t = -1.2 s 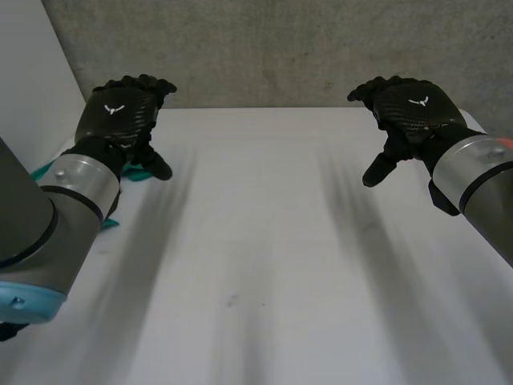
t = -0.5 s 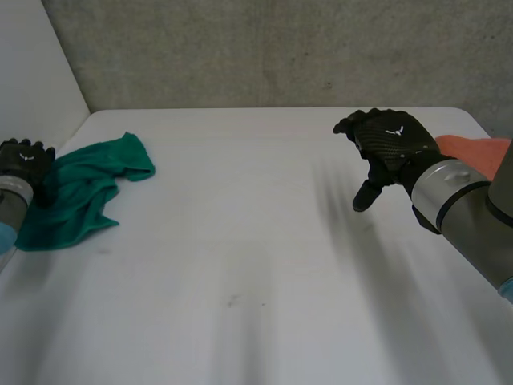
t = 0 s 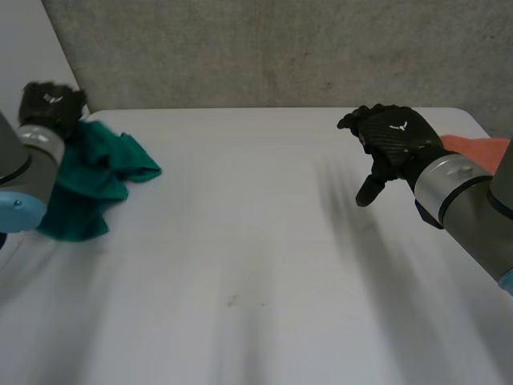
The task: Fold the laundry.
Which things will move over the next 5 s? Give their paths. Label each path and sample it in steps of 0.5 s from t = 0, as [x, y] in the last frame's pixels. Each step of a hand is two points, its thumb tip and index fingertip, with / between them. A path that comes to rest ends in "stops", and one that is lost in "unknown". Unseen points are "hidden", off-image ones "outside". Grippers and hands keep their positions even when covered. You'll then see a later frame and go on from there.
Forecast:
green towel: [90, 178] [269, 263] [269, 263] [269, 264] [263, 245] [266, 222] [294, 202] [276, 208] [275, 204] [274, 200] [270, 181]
left robot hand: [74, 135]/[83, 111] [261, 263]/[290, 178] [159, 227]/[176, 150] [169, 264]/[186, 214] [154, 223]/[166, 189] [142, 176]/[149, 156] [152, 186]/[159, 165] [155, 185]/[161, 163] [150, 170]/[154, 149] [145, 154]/[148, 135] [134, 139]/[136, 122]
right robot hand: [362, 202]/[340, 125] [378, 182]/[358, 103] [373, 286]/[322, 217] [358, 356]/[309, 296] [382, 296]/[349, 259] [412, 216]/[398, 188] [429, 193]/[419, 132] [393, 271]/[365, 200] [403, 212]/[381, 162] [414, 153]/[398, 123] [420, 107]/[407, 92]

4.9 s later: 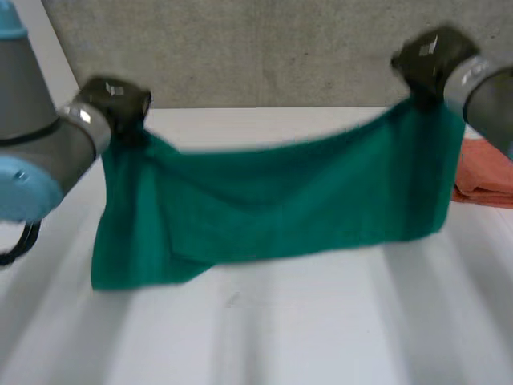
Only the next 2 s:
green towel: [273, 197] [259, 120] [242, 184] [242, 206] [244, 207]
left robot hand: [141, 141]/[143, 124] [106, 131]/[111, 115] [119, 214]/[128, 170] [105, 264]/[124, 208] [91, 285]/[117, 225]
right robot hand: [423, 106]/[411, 92] [407, 110]/[392, 92] [387, 226]/[370, 203] [390, 248]/[375, 227] [396, 244]/[383, 225]

